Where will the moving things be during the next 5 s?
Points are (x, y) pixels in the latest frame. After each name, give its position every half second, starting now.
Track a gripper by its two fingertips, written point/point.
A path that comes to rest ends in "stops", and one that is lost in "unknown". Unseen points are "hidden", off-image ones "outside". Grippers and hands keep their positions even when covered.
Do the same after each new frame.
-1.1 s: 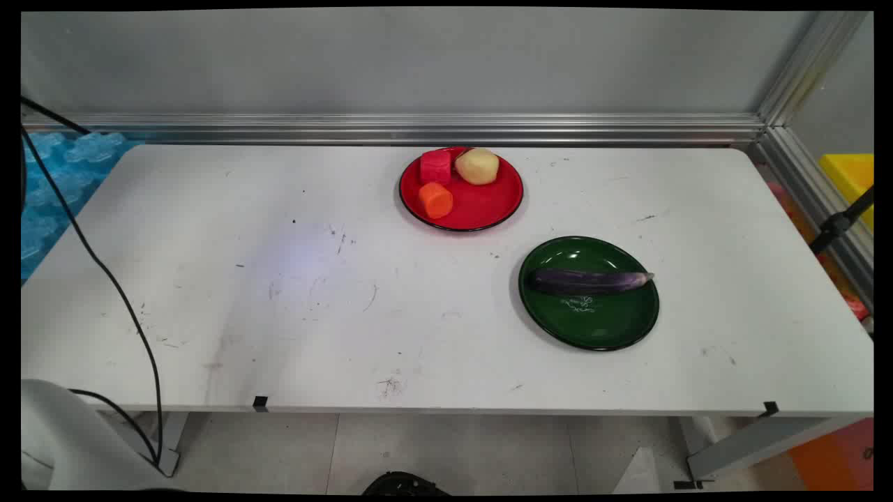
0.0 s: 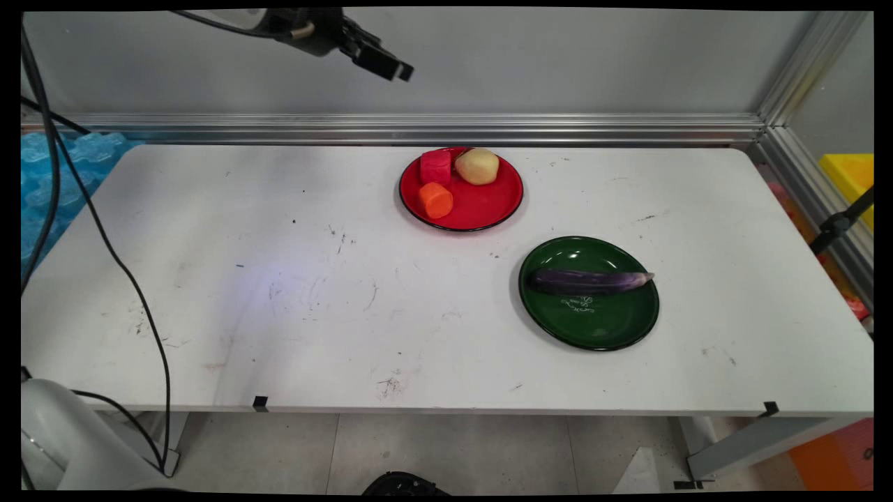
purple eggplant: (587, 282) (587, 282) (587, 282) (587, 282) (587, 282) (587, 282) (587, 282) (590, 284) (587, 274) (580, 258) (562, 251)
robot gripper: (410, 77)/(395, 63) (441, 120)/(430, 93) (471, 163)/(466, 123) (501, 204)/(500, 154) (527, 236)/(530, 187) (540, 268)/(551, 221) (553, 290)/(561, 245) (561, 292)/(566, 263) (558, 281)/(561, 259) (551, 268)/(554, 245) (532, 262)/(536, 240)

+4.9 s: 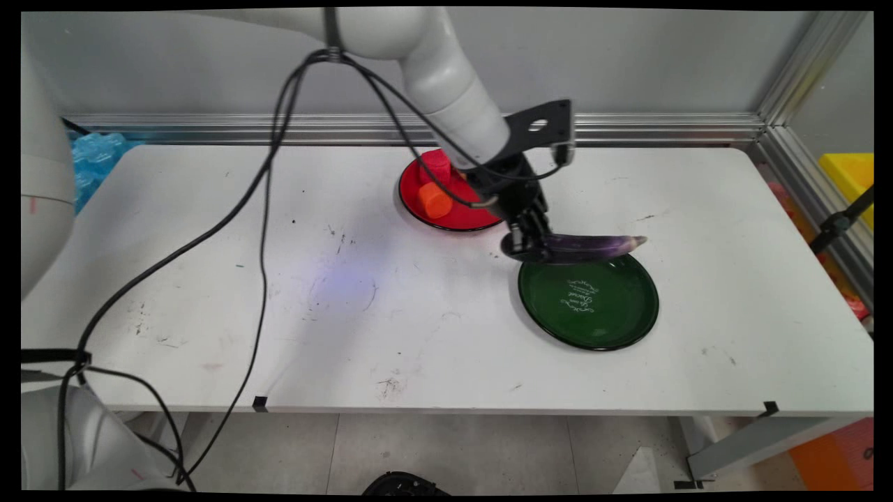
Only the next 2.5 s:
purple eggplant: (569, 248) (518, 269) (466, 305) (461, 315) (456, 324) (452, 330)
robot gripper: (539, 259)/(543, 237) (488, 280)/(493, 257) (433, 315)/(440, 293) (430, 328)/(442, 298) (427, 341)/(445, 302) (426, 350)/(446, 305)

